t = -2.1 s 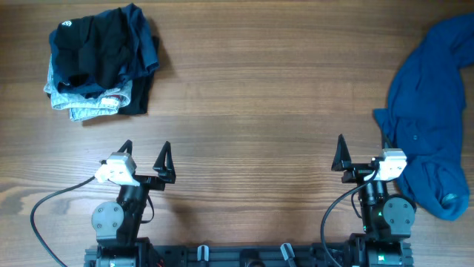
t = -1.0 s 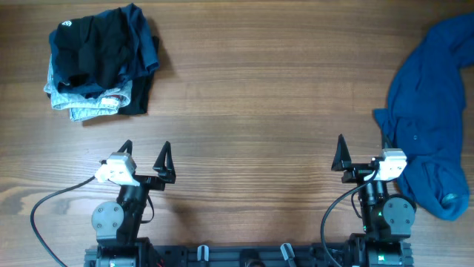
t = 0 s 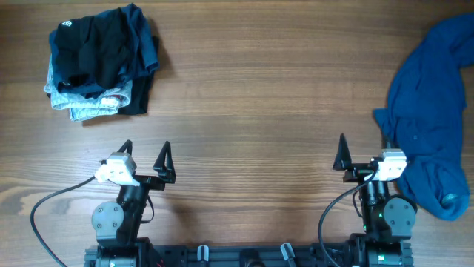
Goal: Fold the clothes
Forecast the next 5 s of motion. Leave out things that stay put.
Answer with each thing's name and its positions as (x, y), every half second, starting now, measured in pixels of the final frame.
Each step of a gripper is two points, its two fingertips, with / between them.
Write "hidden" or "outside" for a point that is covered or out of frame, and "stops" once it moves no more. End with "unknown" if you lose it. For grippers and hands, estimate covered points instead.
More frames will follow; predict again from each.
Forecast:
robot's left gripper: (131, 141)/(166, 143) (127, 138)/(164, 140) (116, 107)/(155, 105) (100, 26)/(145, 24) outside (142, 37)/(184, 40) (162, 45)/(198, 47) (167, 50)/(202, 51) (203, 62)/(235, 66) stops
robot's right gripper: (343, 135)/(384, 135) (350, 130)/(394, 130) (361, 100)/(410, 98) (354, 46)/(401, 39) (351, 48)/(398, 40) (347, 59)/(390, 52) (367, 44)/(413, 43) (390, 68)/(430, 78) (404, 88)/(436, 103) (399, 106)/(424, 120) (426, 132)/(442, 156)

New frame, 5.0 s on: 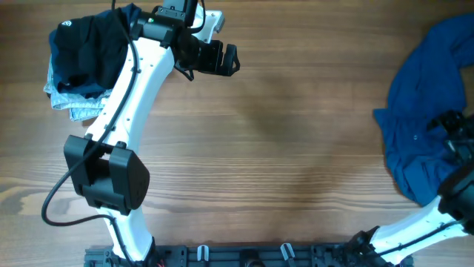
blue shirt: (430, 115) (429, 113) (408, 81) (342, 71) (311, 76) (307, 76) (307, 76) (307, 76) (307, 76) (307, 77) (304, 81)
robot's left gripper: (206, 62)/(238, 68) (206, 61)/(239, 66) (191, 50)/(223, 54) (132, 43)/(166, 41) (133, 42)/(167, 40) (257, 51)/(286, 68) (297, 75)/(317, 98) (302, 85)/(317, 102) (300, 92)/(300, 92) (279, 42)/(279, 42) (242, 62)/(242, 62)
robot's right gripper: (426, 132)/(442, 156) (426, 149)/(427, 151) (397, 77)/(398, 78) (271, 58)/(273, 58) (296, 48)/(325, 61) (378, 58)/(405, 80) (387, 62)/(415, 85) (387, 63)/(415, 84) (387, 63)/(415, 84) (385, 66)/(414, 86) (391, 55)/(419, 75)

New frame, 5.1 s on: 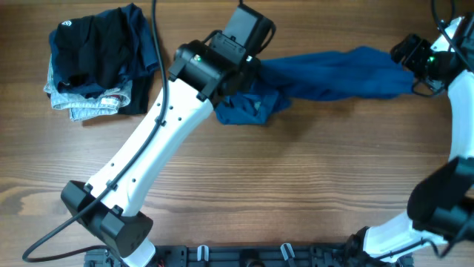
blue shirt: (304, 82) (302, 82) (301, 83) (300, 85) (289, 95) (270, 109) (267, 128) (327, 166) (365, 184) (371, 173) (374, 168)
robot's left gripper: (234, 60)/(234, 60) (223, 62)/(223, 62) (222, 62)/(222, 62) (224, 58)/(224, 58) (224, 55)/(224, 55) (118, 1)/(118, 1) (9, 63)/(9, 63) (24, 83)/(24, 83) (180, 63)/(190, 66) (224, 106)/(234, 113) (271, 147)/(285, 165)
robot's right gripper: (393, 51)/(419, 71) (378, 63)/(403, 82) (377, 74)/(402, 91) (392, 78)/(396, 81) (413, 63)/(413, 63) outside outside outside outside outside outside

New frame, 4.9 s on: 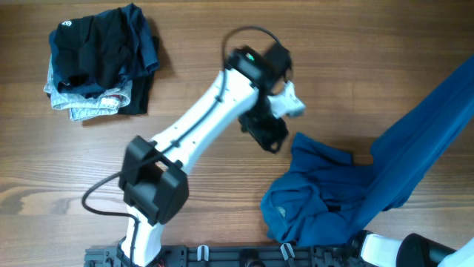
blue shirt: (374, 168) (374, 168) (374, 168) (334, 114) (330, 108) (331, 106) (331, 106) (331, 106) (331, 106) (311, 107) (283, 108)
robot's left gripper: (264, 135)/(277, 151) (291, 161)/(306, 184) (290, 177)/(290, 178) (224, 118)/(224, 118) (195, 94)/(217, 99) (247, 118)/(266, 132) (257, 123)/(273, 138) (264, 119)/(277, 132) (271, 126)/(271, 126) (219, 59)/(219, 59) (125, 38)/(125, 38)

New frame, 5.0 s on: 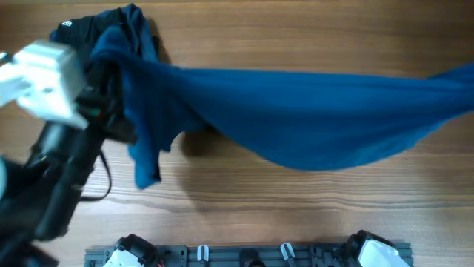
blue shirt: (281, 108) (272, 129) (304, 108) (300, 99) (293, 106) (290, 110) (290, 110) (290, 110) (290, 110) (290, 110) (284, 109)
robot's left gripper: (120, 40)/(121, 40) (88, 48)/(89, 48) (163, 7)/(164, 7) outside outside (193, 20)/(228, 27) (154, 84)/(187, 80) (176, 109)/(188, 108) (170, 107)/(186, 105) (176, 100)/(176, 100) (154, 74)/(154, 74)
robot's right gripper: outside outside outside (434, 12)/(434, 12) (381, 17)/(381, 17) (373, 21)/(401, 34) (384, 28)/(416, 42) (383, 26)/(413, 40) stops

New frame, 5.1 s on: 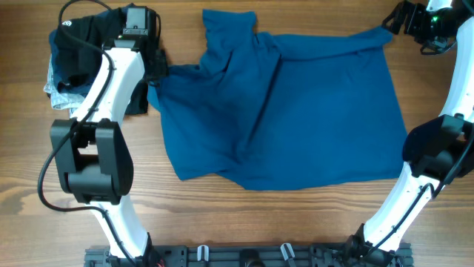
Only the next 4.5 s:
robot's left gripper: (150, 73)/(150, 73) (113, 75)/(135, 71) (107, 97)/(147, 81) (156, 155)/(194, 142) (173, 171)/(206, 160) (174, 179)/(204, 165) (181, 181)/(194, 175) (174, 173)/(189, 166) (183, 169)/(183, 169) (179, 167)/(190, 162)
robot's right gripper: (383, 25)/(414, 37) (383, 26)/(413, 37) (422, 40)/(457, 57) (378, 108)/(410, 129) (373, 147)/(378, 152) (396, 161)/(396, 161) (392, 169)/(392, 169) stops

